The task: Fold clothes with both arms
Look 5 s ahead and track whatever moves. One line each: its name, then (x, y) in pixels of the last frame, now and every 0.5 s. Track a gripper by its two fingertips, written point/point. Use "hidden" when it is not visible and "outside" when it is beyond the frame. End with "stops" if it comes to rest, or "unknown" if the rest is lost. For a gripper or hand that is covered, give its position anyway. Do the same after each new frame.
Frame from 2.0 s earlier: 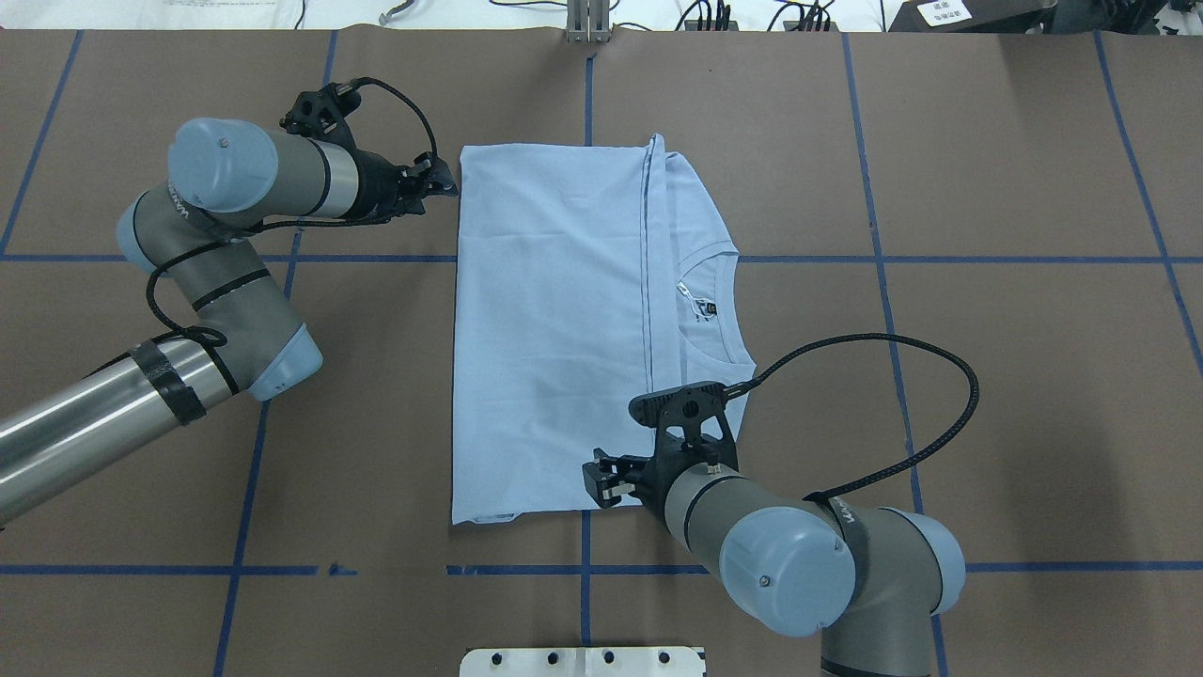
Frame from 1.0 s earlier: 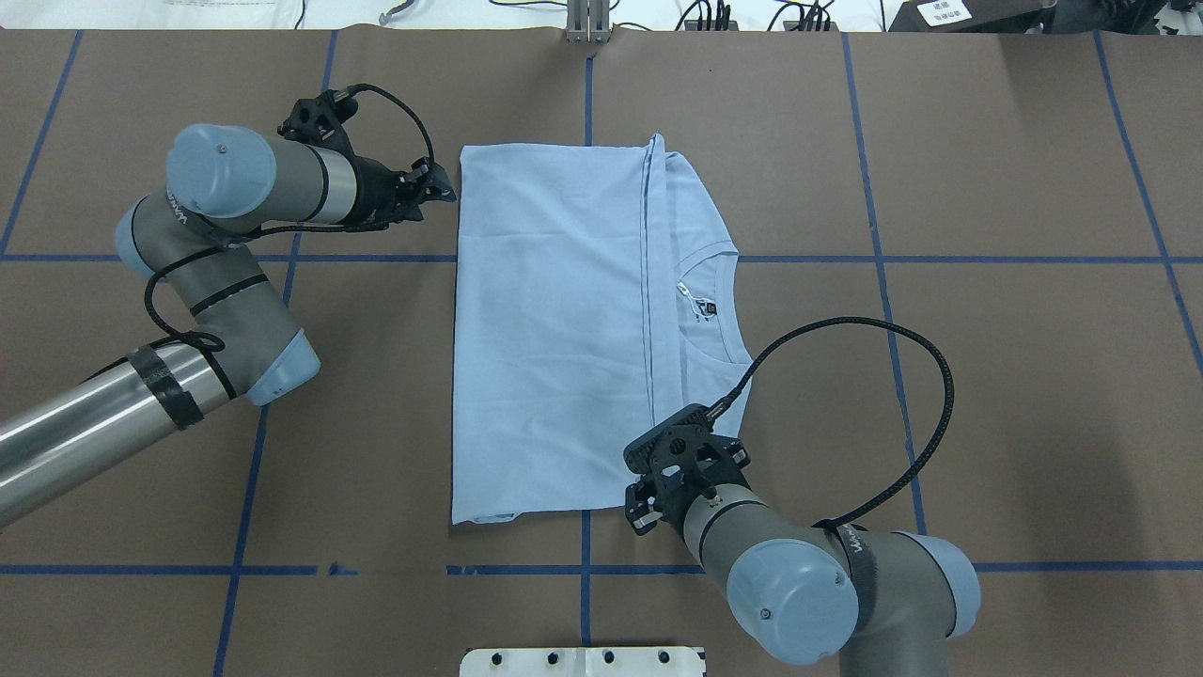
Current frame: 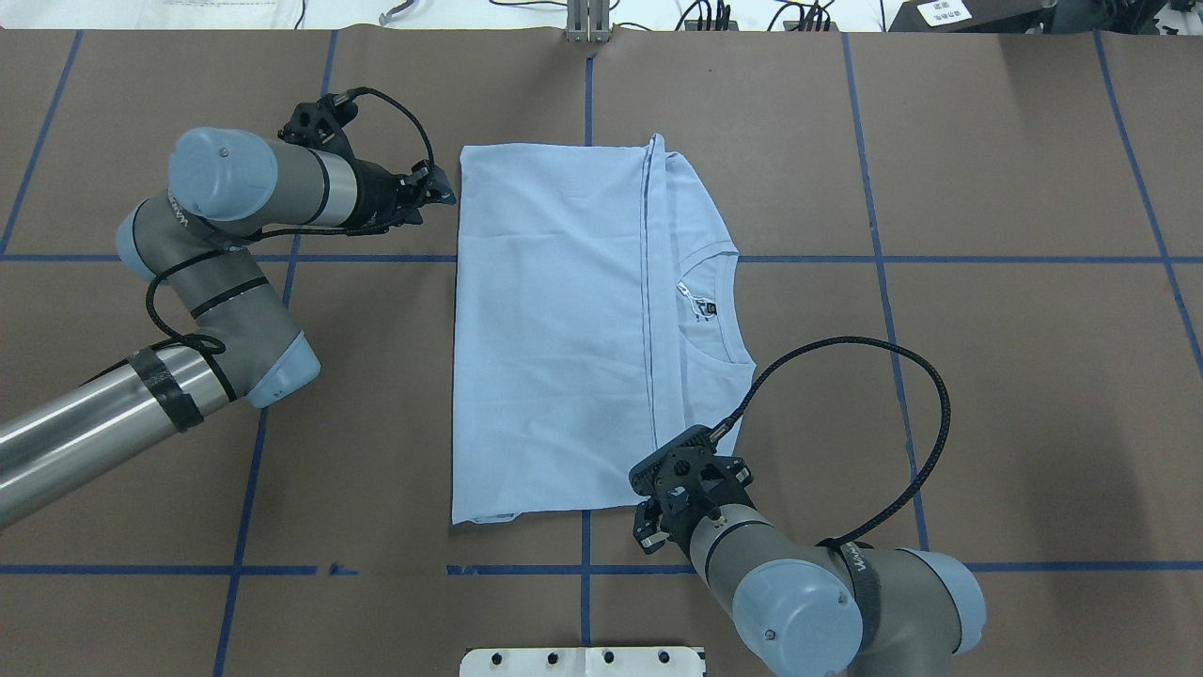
robot's right gripper: (653, 485)/(678, 467) (661, 482)/(671, 474) (684, 479)/(684, 479) (708, 484)/(711, 483) (717, 493)/(742, 475) (708, 467)/(743, 445) (677, 441)/(703, 425) (680, 439)/(698, 428) (696, 431)/(696, 431) (723, 435)/(723, 435) (724, 436)/(724, 436)

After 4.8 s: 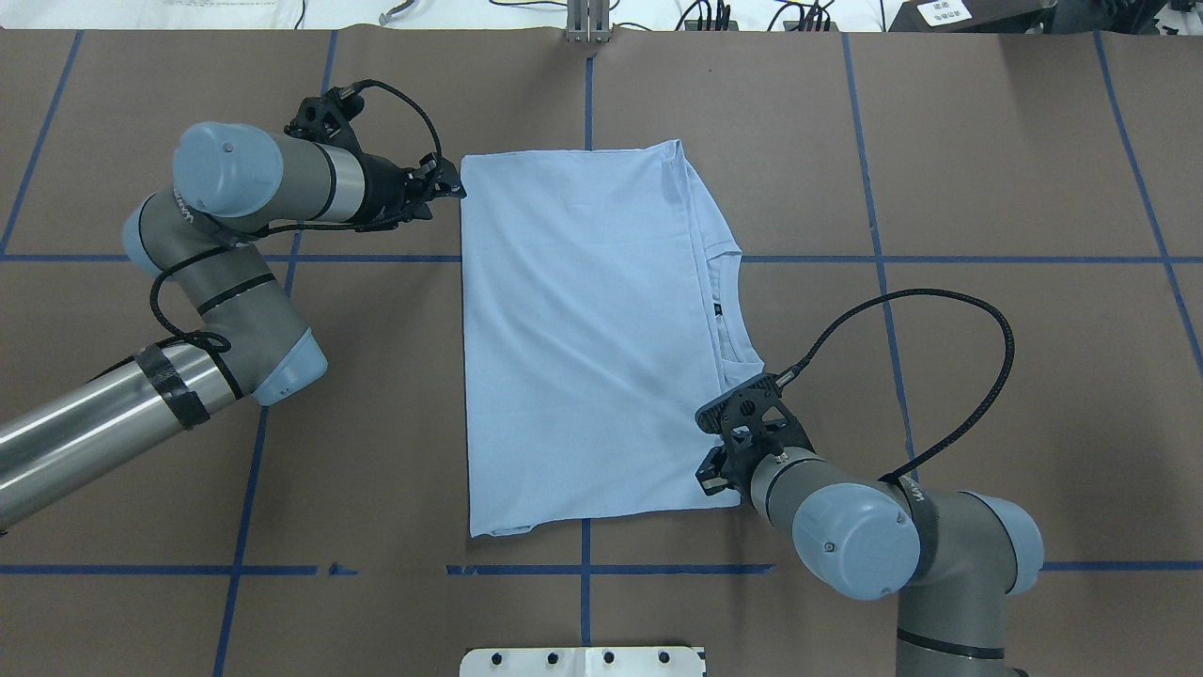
robot's right gripper: (725, 436)/(725, 436) (714, 437)/(726, 430) (690, 444)/(748, 428) (676, 454)/(746, 458) (676, 465)/(741, 477) (677, 474)/(735, 489) (685, 475)/(737, 489) (687, 476)/(736, 489) (689, 479)/(725, 488) (706, 477)/(709, 478) (707, 476)/(710, 476)

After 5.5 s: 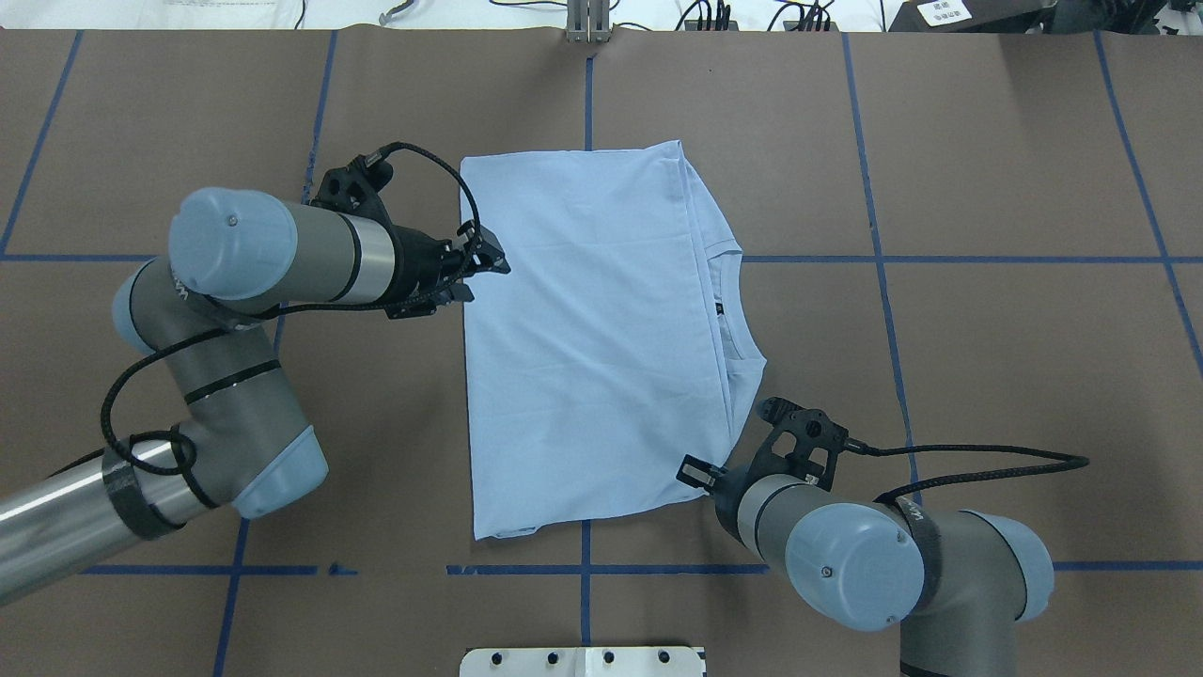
light blue T-shirt: (603, 338) (604, 344) (605, 349) (605, 353) (605, 354) (605, 354) (605, 354) (605, 354) (614, 375) (623, 398) (628, 385)
robot's left gripper: (471, 286)/(505, 261) (472, 422)/(508, 394) (466, 480)/(502, 453) (456, 497)/(493, 470) (459, 533)/(496, 505) (460, 553)/(497, 525) (467, 555)/(492, 537) (483, 544)/(484, 543) (464, 551)/(466, 550) (488, 551)/(489, 550) (481, 436)/(482, 435)
robot's right gripper: (706, 474)/(709, 476) (711, 477)/(714, 479) (710, 488)/(713, 489) (705, 500)/(708, 502) (703, 500)/(706, 502) (703, 497)/(706, 498) (704, 495)/(707, 496) (704, 495)/(708, 496) (711, 508)/(715, 509) (722, 557)/(725, 558) (720, 471)/(723, 472)

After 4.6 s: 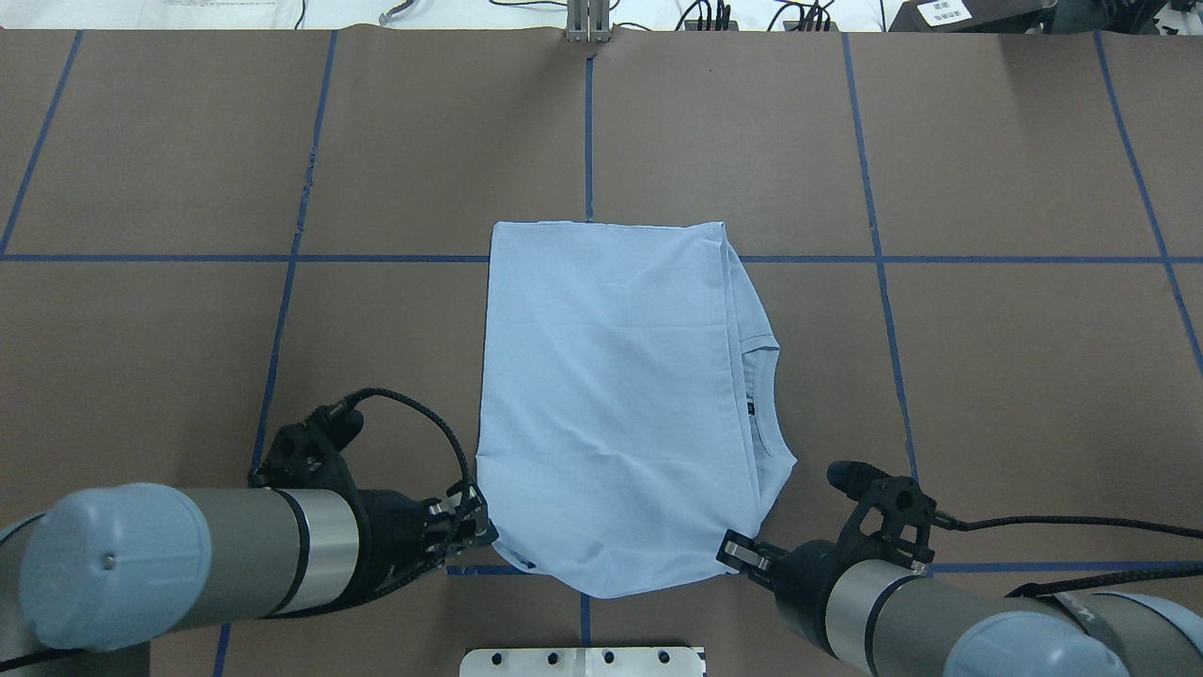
light blue T-shirt: (626, 404) (628, 375) (628, 331) (626, 324) (620, 311) (620, 301) stops
robot's left gripper: (491, 539)/(492, 538) (479, 389)/(480, 388) (482, 315)/(484, 314) (493, 268)/(494, 268) (487, 203)/(489, 202) (458, 163)/(500, 139) (385, 162)/(443, 146) (193, 140)/(255, 152) outside outside outside
robot's right gripper: (727, 551)/(730, 553) (709, 426)/(712, 428) (699, 311)/(702, 313) (685, 255)/(688, 257) (683, 221)/(687, 223) (693, 163)/(744, 181) (785, 140)/(848, 153) (1021, 168)/(1084, 162) outside outside outside

